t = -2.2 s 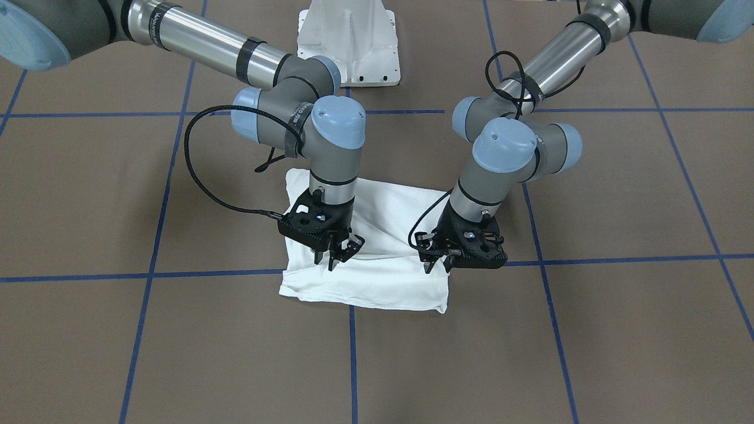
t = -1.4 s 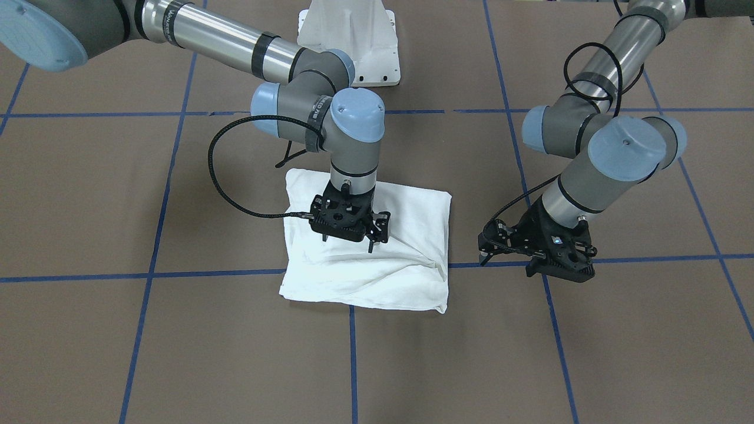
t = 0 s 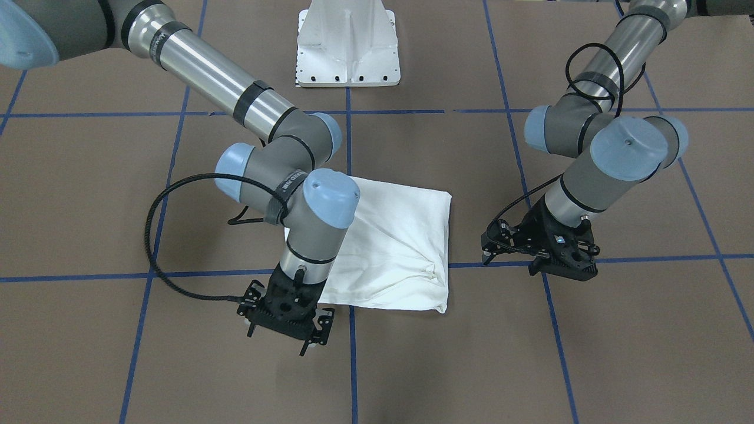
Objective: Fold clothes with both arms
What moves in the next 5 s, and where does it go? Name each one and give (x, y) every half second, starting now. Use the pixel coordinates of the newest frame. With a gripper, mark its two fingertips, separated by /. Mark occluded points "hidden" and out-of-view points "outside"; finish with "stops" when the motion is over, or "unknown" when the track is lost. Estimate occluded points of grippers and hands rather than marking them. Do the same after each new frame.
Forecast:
robot's left gripper: (508, 269)/(466, 262) (471, 263)/(429, 260) (461, 279)/(418, 282) (489, 312)/(446, 319) (520, 327)/(473, 329) (561, 318)/(512, 312) (567, 317)/(518, 310) stops
robot's right gripper: (285, 365)/(231, 353) (274, 341)/(218, 338) (270, 337)/(215, 334) (267, 336)/(212, 333) (291, 319)/(240, 315) (340, 290)/(299, 277) (341, 279)/(309, 266) (333, 277)/(325, 274) (324, 282)/(324, 282) (316, 293)/(313, 292) (337, 290)/(302, 277)

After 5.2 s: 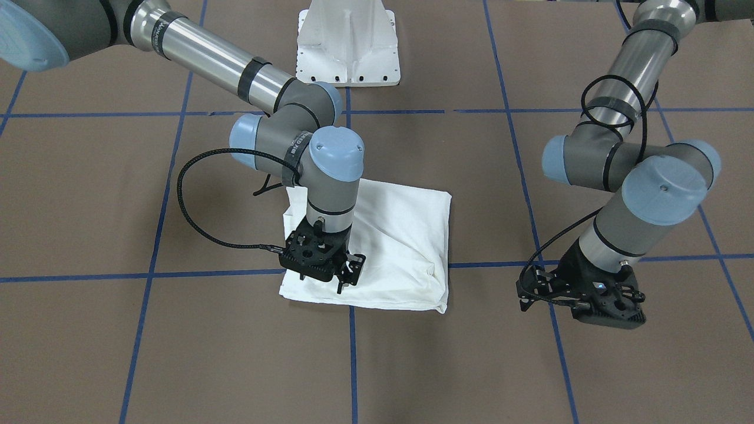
white folded cloth: (366, 243) (366, 243) (366, 243) (361, 248) (355, 254) stops
robot's left gripper: (571, 315)/(523, 307) (571, 314)/(524, 307) (571, 314)/(524, 307) (570, 314)/(522, 307) (568, 308)/(521, 300) (579, 296)/(531, 286) (655, 278)/(602, 262) outside/(732, 224) outside outside outside
robot's right gripper: (340, 291)/(304, 278) (339, 295)/(311, 285) (325, 293)/(324, 292) (314, 303)/(313, 303) (316, 308)/(304, 304) (301, 296)/(254, 292) (198, 272)/(139, 280) (59, 247)/outside outside outside outside

